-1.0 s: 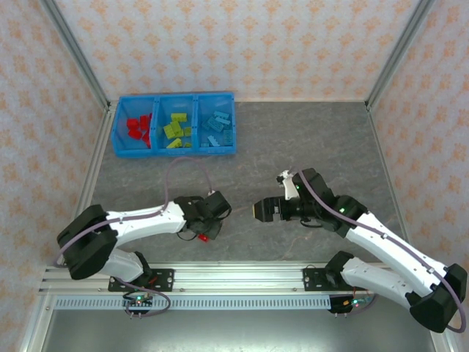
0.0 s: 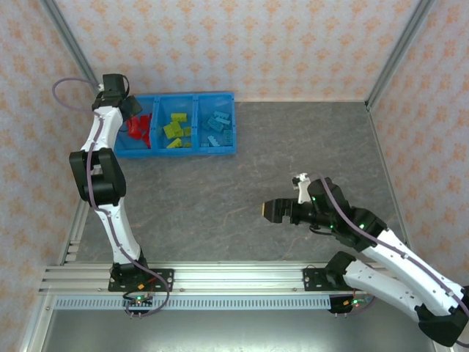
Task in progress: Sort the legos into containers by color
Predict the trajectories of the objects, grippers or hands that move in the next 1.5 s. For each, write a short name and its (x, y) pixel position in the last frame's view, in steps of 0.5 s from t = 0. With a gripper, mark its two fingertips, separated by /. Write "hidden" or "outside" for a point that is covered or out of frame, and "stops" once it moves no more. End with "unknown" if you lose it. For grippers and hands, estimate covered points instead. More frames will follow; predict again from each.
red lego brick: (134, 123) (135, 136) (135, 144) (135, 144)
robot's left gripper: (123, 113)/(133, 107) (143, 134)/(157, 126) (130, 181)/(158, 174) (139, 174)/(164, 170)
robot's right gripper: (264, 207)/(285, 206) (307, 175)/(335, 182) (339, 171)/(363, 184) (321, 161)/(345, 169)

